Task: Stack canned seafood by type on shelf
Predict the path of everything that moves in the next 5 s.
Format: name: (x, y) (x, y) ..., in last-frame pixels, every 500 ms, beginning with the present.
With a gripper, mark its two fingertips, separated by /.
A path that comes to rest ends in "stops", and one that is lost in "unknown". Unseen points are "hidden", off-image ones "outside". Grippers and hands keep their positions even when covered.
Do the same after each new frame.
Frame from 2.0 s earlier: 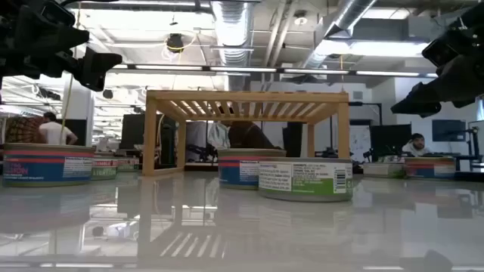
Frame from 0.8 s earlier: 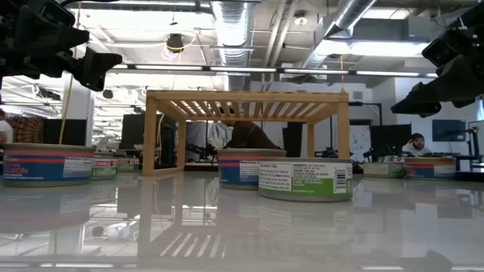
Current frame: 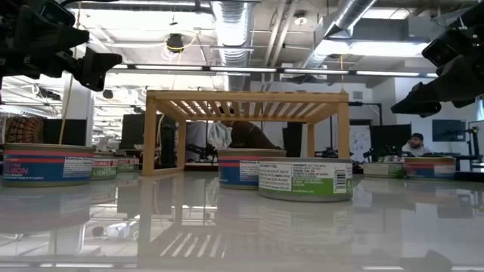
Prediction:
robot's left gripper: (118, 70)/(89, 51) (120, 72)/(93, 52) (132, 64)/(120, 41) (161, 69)/(160, 46) (205, 96)/(216, 79) (240, 114)/(260, 98) (214, 108)/(238, 91) (171, 140)/(195, 124) (165, 160)/(188, 144) (173, 156)/(195, 140) (182, 158)/(205, 144)
robot's right gripper: (408, 103)/(392, 114) (408, 103)/(392, 114) (408, 103)/(392, 114) (408, 103)/(392, 114) (408, 103)/(392, 114) (408, 103)/(392, 114) (408, 103)/(392, 114) (408, 103)/(392, 114) (401, 87)/(386, 102) (391, 93)/(381, 110) (390, 105)/(382, 119)

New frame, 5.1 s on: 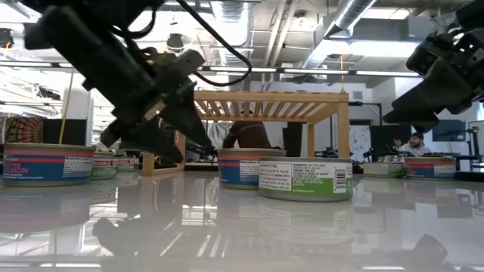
blue and pink salmon can: (252, 168) (252, 168) (255, 168) (253, 168) (245, 168) (221, 168) (211, 167) stops
robot's left gripper: (185, 160)/(209, 146) (206, 157)/(228, 142) (217, 170)/(235, 159) (221, 167)/(230, 162) (213, 165)/(220, 161) (187, 157)/(194, 153) (188, 131)/(195, 125) (176, 147)/(183, 145) (178, 163)/(185, 160) (165, 166)/(171, 161) (163, 161)/(170, 158)
robot's right gripper: (392, 108)/(383, 121) (393, 108)/(383, 121) (391, 105)/(381, 118) (370, 69)/(367, 74) (313, 97)/(313, 97) (250, 143)/(251, 143) (251, 149)/(251, 149) (245, 148)/(246, 148) (246, 151)/(247, 151) (246, 148)/(246, 148) (263, 155)/(264, 155)

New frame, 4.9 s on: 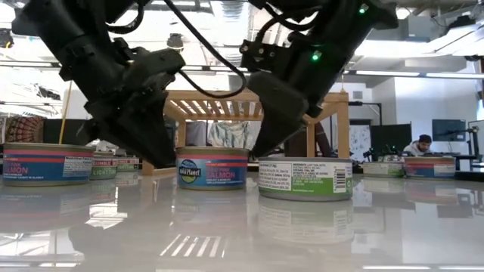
robot's left gripper: (163, 164)/(170, 160) (172, 159)/(179, 156) (174, 156)/(181, 152) (165, 160)/(172, 158) (156, 160)/(160, 158) (173, 133)/(176, 131) (168, 139)/(170, 137) (171, 139)/(173, 137) (158, 90)/(159, 85) (153, 63)/(154, 55) (158, 84)/(160, 77)
robot's right gripper: (259, 154)/(260, 153) (256, 153)/(256, 153) (253, 154)/(253, 154) (282, 137)/(283, 137) (379, 151)/(379, 151) (364, 133)/(364, 133) (354, 138)/(354, 138) (348, 132)/(348, 132) (325, 100)/(326, 101) (299, 60)/(300, 61) (308, 95)/(310, 96)

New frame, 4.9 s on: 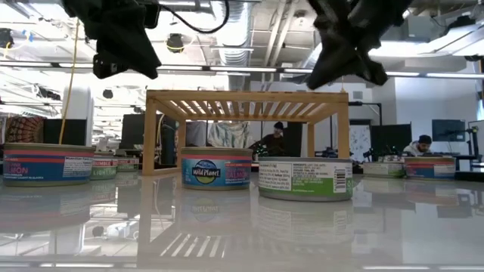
robot's left gripper: (156, 77)/(158, 70) (164, 108)/(171, 94) (165, 116)/(170, 103) (163, 120)/(169, 108) (163, 120)/(170, 108) (163, 120)/(170, 108) (172, 112)/(183, 95) (171, 120)/(185, 101) (162, 132)/(177, 113) (162, 134)/(178, 111) (159, 137)/(182, 106)
robot's right gripper: (311, 88)/(312, 90) (287, 123)/(292, 127) (265, 116)/(276, 127) (252, 127)/(266, 142) (246, 147)/(259, 160) (248, 150)/(257, 159) stops

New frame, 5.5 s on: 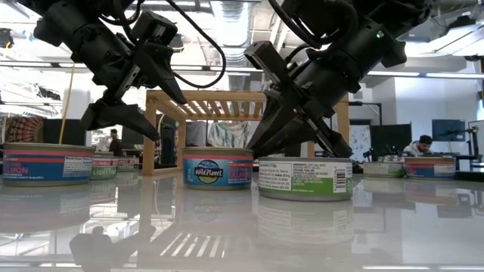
blue and pink salmon can: (218, 168) (218, 168) (219, 168) (220, 167) (222, 163) (225, 153) stops
robot's left gripper: (159, 137)/(183, 105) (169, 132)/(192, 98) (179, 156)/(207, 118) (178, 170)/(208, 133) (180, 170)/(209, 133) (184, 176)/(216, 136) (188, 172)/(220, 131) (191, 173)/(222, 135) (191, 173)/(221, 135) (189, 168)/(220, 129) (197, 162)/(226, 123)
robot's right gripper: (251, 152)/(256, 157) (253, 155)/(258, 160) (255, 157)/(260, 162) (257, 159)/(262, 164) (261, 162)/(264, 164) (263, 164)/(265, 165) (263, 163)/(265, 165) (262, 161)/(264, 163) (261, 157)/(263, 159) stops

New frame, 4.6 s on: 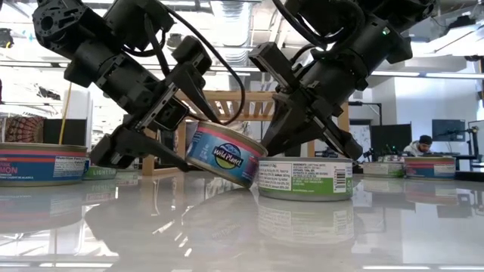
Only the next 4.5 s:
blue and pink salmon can: (226, 154) (228, 152) (221, 156) (219, 157) (219, 154) (223, 147) (218, 121) (196, 66) (174, 11) (172, 48)
robot's left gripper: (190, 168)/(220, 129) (197, 162)/(226, 123) (196, 168)/(224, 131) (196, 170)/(224, 135) (200, 164)/(220, 139) (205, 159)/(223, 132) (218, 127)/(233, 99) (207, 21)/outside (162, 30)/(167, 10) (160, 65)/(164, 48)
robot's right gripper: (261, 156)/(262, 158) (261, 157)/(262, 158) (258, 153)/(259, 154) (255, 150)/(257, 152) (256, 151)/(257, 152) (261, 121)/(264, 125) (303, 84)/(312, 96) (319, 84)/(325, 95) (301, 87)/(309, 96) (278, 80)/(287, 90)

